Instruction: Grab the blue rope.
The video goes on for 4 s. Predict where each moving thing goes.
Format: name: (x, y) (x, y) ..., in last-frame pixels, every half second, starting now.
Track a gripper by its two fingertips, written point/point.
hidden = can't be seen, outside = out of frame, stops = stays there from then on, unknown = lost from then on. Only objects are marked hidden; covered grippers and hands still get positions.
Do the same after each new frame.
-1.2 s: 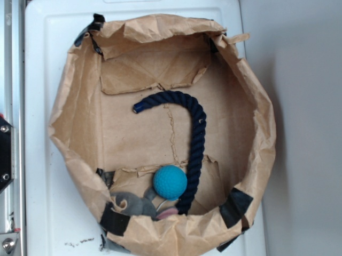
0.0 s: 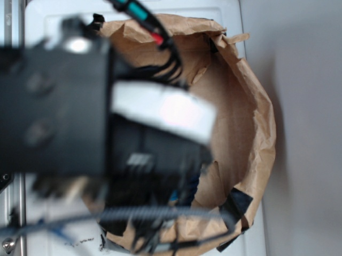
dark blue rope: (189, 137) (189, 137) (189, 137) (189, 137) (189, 137) (189, 137) (192, 141) (202, 148) (211, 154)
black robot gripper: (147, 155)/(184, 160) (176, 139)/(213, 140) (182, 135)/(218, 135) (168, 110)/(201, 106) (170, 124)/(200, 120) (179, 152)/(207, 149) (190, 166)/(208, 167) (205, 178)/(219, 181) (216, 185)/(229, 188)

